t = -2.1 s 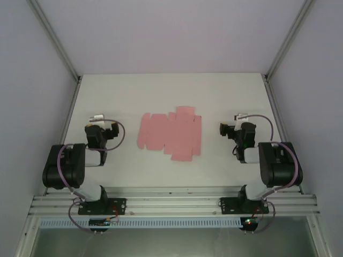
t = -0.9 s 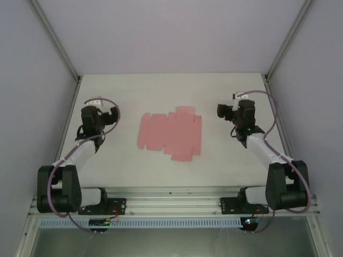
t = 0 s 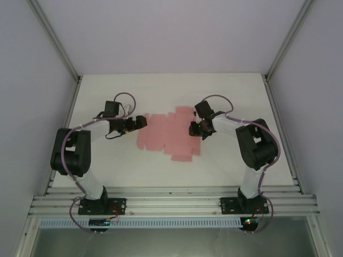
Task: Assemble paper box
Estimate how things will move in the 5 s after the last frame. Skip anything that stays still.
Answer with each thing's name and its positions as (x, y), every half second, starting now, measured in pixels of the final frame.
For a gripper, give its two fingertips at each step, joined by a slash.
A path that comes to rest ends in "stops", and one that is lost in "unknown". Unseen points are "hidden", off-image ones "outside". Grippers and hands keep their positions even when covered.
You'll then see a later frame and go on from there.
pink paper box: (171, 133) (170, 133) (171, 130) (171, 128) (175, 114) (178, 111) (178, 120) (177, 136) (176, 140) stops
robot's left gripper: (134, 127)/(147, 122) (141, 128)/(152, 124) (148, 128)/(153, 126) (151, 122)/(151, 122) (149, 109)/(149, 109) (149, 110)/(149, 110) (134, 112)/(146, 111) (122, 123)/(138, 120) (123, 125)/(139, 121) (133, 115)/(148, 112) (146, 118)/(159, 118)
robot's right gripper: (190, 131)/(194, 131) (191, 130)/(194, 131) (191, 130)/(194, 130) (192, 127)/(200, 128) (209, 116)/(219, 115) (209, 116)/(210, 116) (204, 122)/(204, 122) (195, 124)/(196, 124) (179, 117)/(179, 117) stops

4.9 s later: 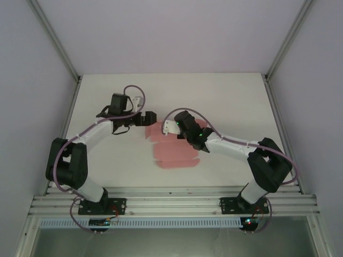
pink paper box: (176, 142) (182, 143) (175, 143) (173, 144) (173, 145) (172, 141) (170, 136) (170, 134) (169, 132) stops
robot's left gripper: (144, 118)/(157, 117) (154, 120)/(166, 121) (153, 109)/(163, 114) (157, 108)/(163, 116) (165, 116)/(165, 117) (170, 111)/(170, 111) (174, 111)/(177, 114) (147, 110)/(163, 117) (127, 116)/(142, 115) (139, 116)/(151, 115) (149, 115)/(161, 118)
robot's right gripper: (178, 119)/(178, 119) (183, 121)/(183, 120) (184, 122)/(185, 121) (183, 126)/(183, 126) (183, 123)/(183, 123) (184, 121)/(184, 121) (184, 120)/(184, 120) (185, 115)/(185, 115) (187, 118)/(187, 117) (186, 118)/(186, 118) (184, 119)/(184, 119)

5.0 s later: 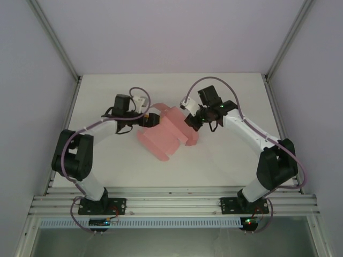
pink paper box: (168, 131) (175, 137) (180, 140) (182, 139) (183, 137) (184, 138) (182, 139) (181, 140) stops
robot's left gripper: (150, 115)/(161, 118) (143, 124)/(157, 127) (124, 122)/(139, 121) (129, 122)/(143, 119) (152, 124)/(163, 125) (155, 130)/(163, 132) (160, 125)/(167, 129) (163, 128)/(168, 131) (164, 127)/(169, 130) (158, 129)/(163, 133) (162, 127)/(166, 130)
robot's right gripper: (184, 119)/(184, 119) (188, 118)/(188, 117) (181, 118)/(181, 117) (181, 117)/(181, 117) (180, 115)/(180, 115) (181, 117)/(181, 117) (180, 118)/(180, 118) (180, 120)/(180, 120) (180, 122)/(181, 121) (180, 120)/(180, 120) (177, 122)/(177, 121)

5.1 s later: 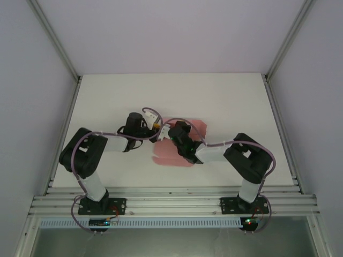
pink paper box: (178, 141) (175, 143) (172, 146) (170, 147) (170, 144) (169, 140) (168, 140) (166, 140) stops
robot's left gripper: (163, 126)/(168, 130) (163, 125)/(164, 126) (162, 127)/(164, 128) (160, 127)/(163, 129) (161, 123)/(163, 125) (160, 121)/(161, 121) (155, 123)/(155, 123) (156, 126)/(156, 126) (151, 127)/(151, 127) (149, 126)/(149, 126) (151, 127)/(152, 127)
robot's right gripper: (177, 122)/(178, 121) (178, 124)/(178, 122) (177, 121)/(190, 107) (171, 122)/(183, 113) (167, 128)/(177, 120) (174, 124)/(189, 114) (188, 118)/(205, 106) (181, 124)/(197, 113) (181, 123)/(198, 114) (190, 139)/(207, 130) (184, 128)/(201, 120)

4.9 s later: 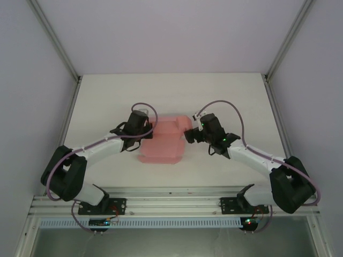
pink paper box: (164, 139) (162, 141) (164, 140) (164, 141) (164, 141) (163, 142) (163, 142) (167, 140) (171, 138) (176, 139) (170, 138)
robot's right gripper: (186, 130)/(203, 122) (176, 133)/(191, 124) (184, 129)/(201, 120) (199, 126)/(215, 123) (175, 133)/(188, 127) (185, 131)/(197, 124) (173, 133)/(182, 126) (175, 123)/(178, 121) (183, 116)/(184, 115) (186, 119)/(189, 118) (177, 123)/(194, 116)

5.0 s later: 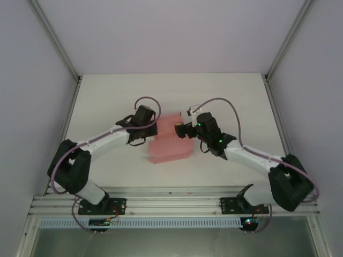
pink paper box: (170, 138) (160, 138) (153, 146) (159, 145) (163, 143) (163, 143) (164, 140) (168, 128) (171, 130) stops
robot's left gripper: (154, 127)/(154, 127) (155, 117)/(155, 117) (162, 126)/(162, 126) (166, 127)/(167, 133) (169, 108)/(176, 126) (112, 112)/(132, 109) (104, 127)/(123, 120) (105, 124)/(124, 117) (129, 120)/(146, 121) (148, 114)/(158, 119) (155, 119)/(155, 119)
robot's right gripper: (177, 123)/(194, 116) (205, 118)/(222, 118) (220, 128)/(238, 134) (223, 132)/(240, 138) (214, 131)/(230, 132) (166, 133)/(175, 119) (163, 132)/(165, 129) (183, 133)/(183, 133) (182, 135)/(194, 133) (181, 115)/(191, 105) (186, 113)/(187, 113)

